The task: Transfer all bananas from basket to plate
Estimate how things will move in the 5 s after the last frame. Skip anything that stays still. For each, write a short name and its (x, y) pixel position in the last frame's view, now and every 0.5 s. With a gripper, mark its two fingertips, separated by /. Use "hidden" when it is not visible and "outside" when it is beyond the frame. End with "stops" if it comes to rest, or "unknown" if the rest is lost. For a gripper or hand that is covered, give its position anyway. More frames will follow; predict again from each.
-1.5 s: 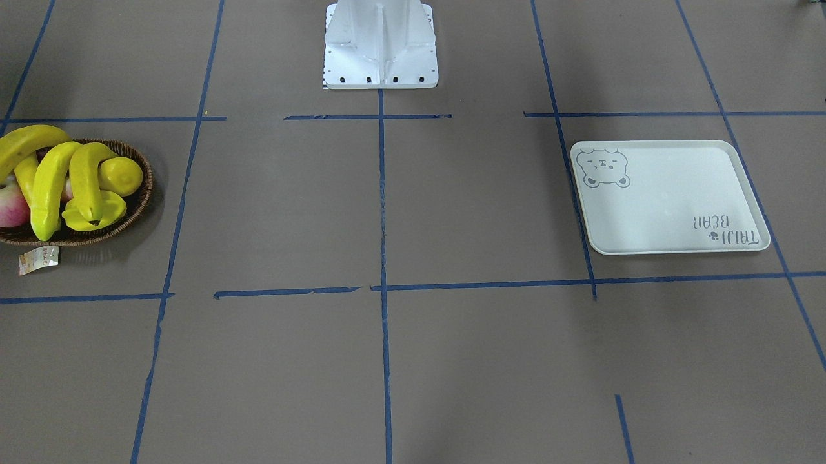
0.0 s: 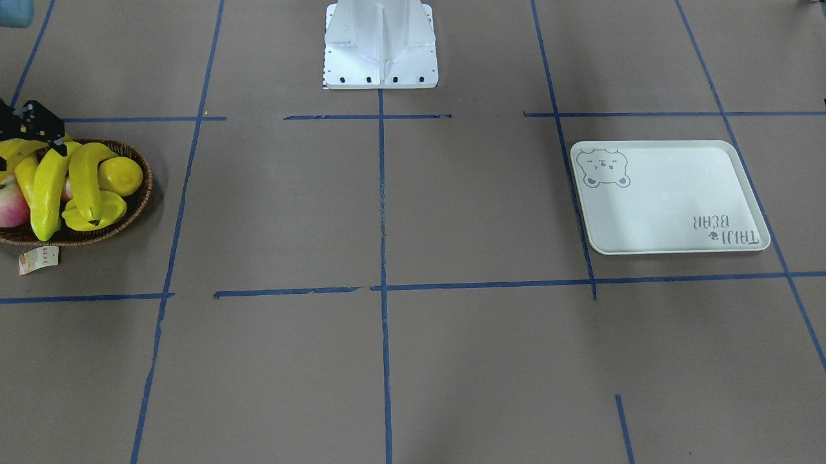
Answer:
short yellow banana: (86, 178) (86, 178) (86, 178) (90, 174) (94, 169) (121, 163) (215, 155) (308, 147) (370, 141) (397, 136) (424, 131)
robot's left gripper: outside outside outside outside outside outside outside outside (754, 170)/(710, 155) (575, 164)/(535, 155) (488, 155)/(446, 147)
robot's right gripper: (54, 151)/outside (99, 156)/(48, 170) (112, 156)/(65, 170) (111, 162)/(72, 174) (106, 169)/(85, 175) (102, 143)/(81, 150) (169, 128)/(147, 135) (302, 132)/(283, 140) (381, 124)/(363, 132) (420, 121)/(402, 130) (435, 112)/(417, 121)

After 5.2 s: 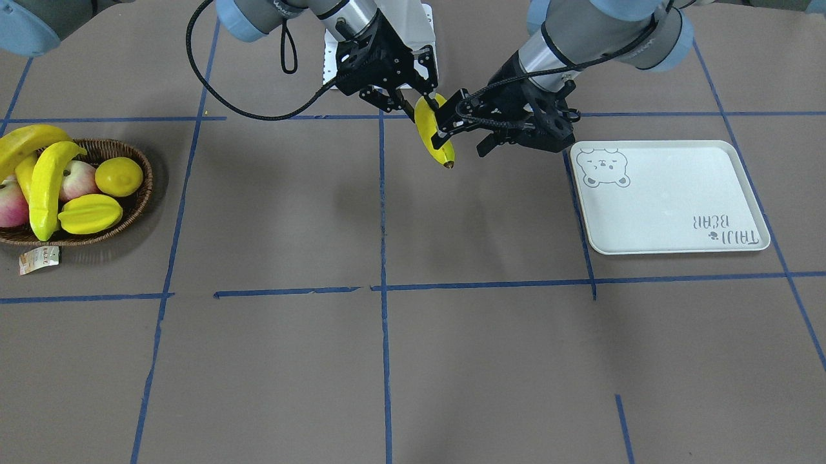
short yellow banana: (432, 129) (435, 128) (440, 128) (466, 134) (563, 154) (661, 173) (721, 188) (727, 196) stops
robot's left gripper: (477, 154)/(435, 146) (459, 150)/(421, 144) (443, 148)/(427, 145) (453, 151)/(438, 149) (550, 185)/(538, 188) (678, 202)/(668, 209) (740, 203)/(729, 210) (747, 207)/(733, 214) (756, 198)/(730, 209) (757, 192)/(728, 202) (755, 189)/(726, 197)
robot's right gripper: (437, 110)/(419, 120) (441, 108)/(422, 117) (441, 108)/(422, 118) (448, 96)/(409, 117) (432, 106)/(388, 127) (373, 145)/(325, 155) (327, 151)/(276, 159) (319, 150)/(268, 158) (292, 155)/(241, 164) (187, 134)/(132, 144) (76, 130)/(16, 130)

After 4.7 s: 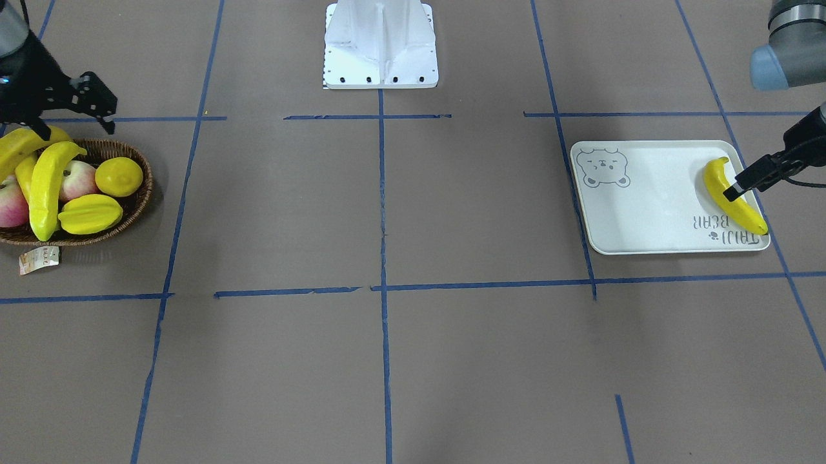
curved golden banana: (19, 146) (19, 146) (19, 146) (19, 146) (19, 146) (17, 147) (13, 148) (11, 145) (66, 151) (141, 161) (237, 165)
robot's left gripper: (756, 191)/(727, 199) (755, 188)/(725, 196) (754, 187)/(725, 194) (755, 186)/(725, 193) (755, 186)/(725, 193) (755, 186)/(725, 194) (755, 186)/(725, 193) (754, 186)/(724, 193) (746, 186)/(716, 189) (707, 193)/(673, 183) (605, 193)/(574, 184)
robot's right gripper: (130, 131)/(72, 138) (51, 133)/outside (31, 137)/outside (46, 140)/outside (39, 136)/outside (45, 142)/(2, 127) (47, 143)/(13, 132) (42, 136)/(21, 130) (58, 110)/(38, 107) (175, 137)/(156, 141) (304, 138)/(287, 145)

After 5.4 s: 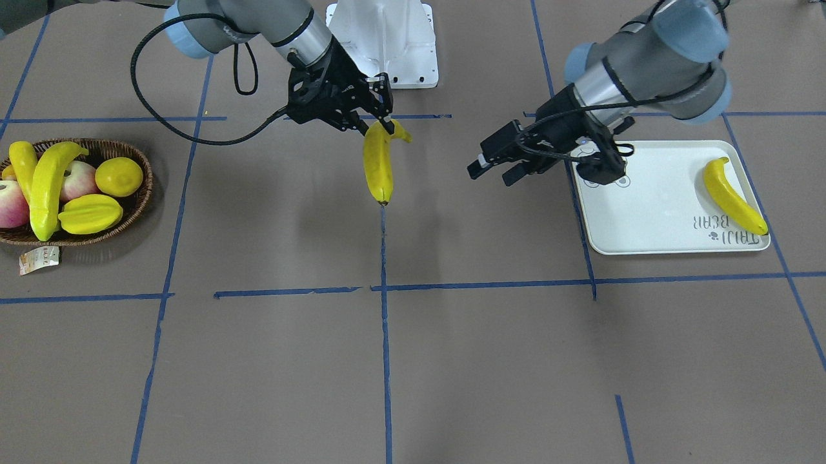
curved golden banana: (379, 157) (391, 153) (403, 150) (415, 146) (432, 149) (521, 166) (620, 186) (678, 197) (710, 205) (712, 211) (712, 213)
robot's left gripper: (509, 183)/(477, 176) (446, 171)/(412, 164) (427, 165)/(397, 158) (415, 163)/(402, 160) (426, 168)/(413, 165) (510, 195)/(500, 196) (623, 204)/(616, 211) (701, 210)/(699, 221) (728, 219)/(725, 230) (743, 212)/(738, 234) (740, 184)/(729, 203)
robot's right gripper: (387, 132)/(369, 139) (424, 120)/(406, 128) (430, 116)/(412, 123) (430, 116)/(412, 123) (439, 107)/(398, 122) (421, 118)/(377, 132) (368, 129)/(318, 133) (350, 134)/(299, 136) (349, 134)/(299, 136) (347, 134)/(297, 136) (288, 131)/(236, 136)

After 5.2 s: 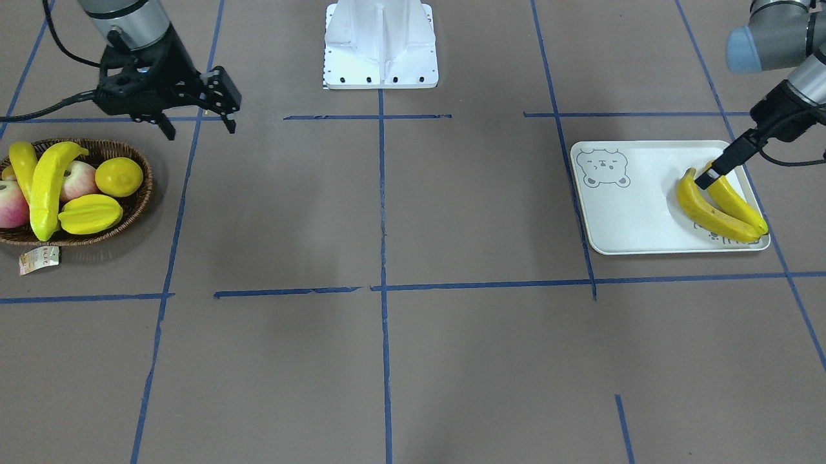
long bright yellow banana: (49, 188) (49, 188) (49, 188) (49, 188) (49, 188) (47, 188) (74, 186) (150, 181) (226, 176) (293, 168) (344, 156)
robot's left gripper: (724, 177)/(709, 192) (653, 161)/(628, 167) (637, 158)/(610, 164) (634, 158)/(607, 163) (633, 159)/(606, 164) (633, 159)/(606, 164) (633, 160)/(606, 165) (619, 170)/(590, 172) (570, 179)/(539, 175) (508, 170)/(478, 170) (453, 153)/(423, 156)
robot's right gripper: (253, 130)/(199, 136) (145, 128)/(86, 135) (101, 135)/(44, 135) (80, 161)/(28, 157) (82, 163)/(31, 159) (76, 164)/(40, 160) (59, 155)/(39, 152) (79, 140)/(58, 138) (216, 148)/(197, 150) (335, 130)/(317, 134) (401, 118)/(386, 125)

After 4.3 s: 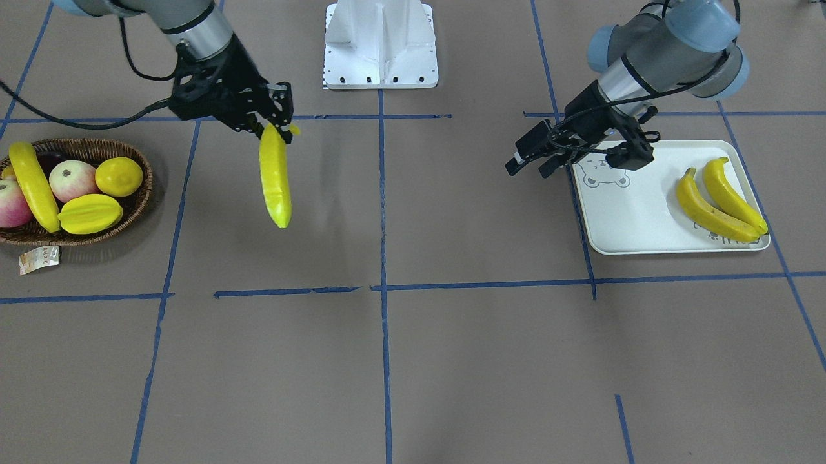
long bright yellow banana: (275, 173) (326, 161) (377, 149) (418, 139) (421, 138) (435, 145) (480, 170) (558, 185) (661, 194) (683, 210) (689, 218)
robot's left gripper: (530, 174)/(500, 172) (469, 158)/(440, 161) (434, 148)/(403, 150) (423, 153)/(398, 156) (414, 156)/(402, 157) (422, 158)/(411, 160) (481, 190)/(471, 196) (567, 206)/(560, 217) (662, 210)/(655, 221) (697, 229)/(690, 240) (702, 235)/(695, 247)
robot's right gripper: (301, 139)/(283, 142) (383, 120)/(367, 126) (422, 113)/(406, 120) (427, 109)/(411, 117) (427, 109)/(412, 117) (435, 97)/(398, 116) (414, 116)/(371, 131) (350, 152)/(302, 155) (298, 149)/(245, 151) stops

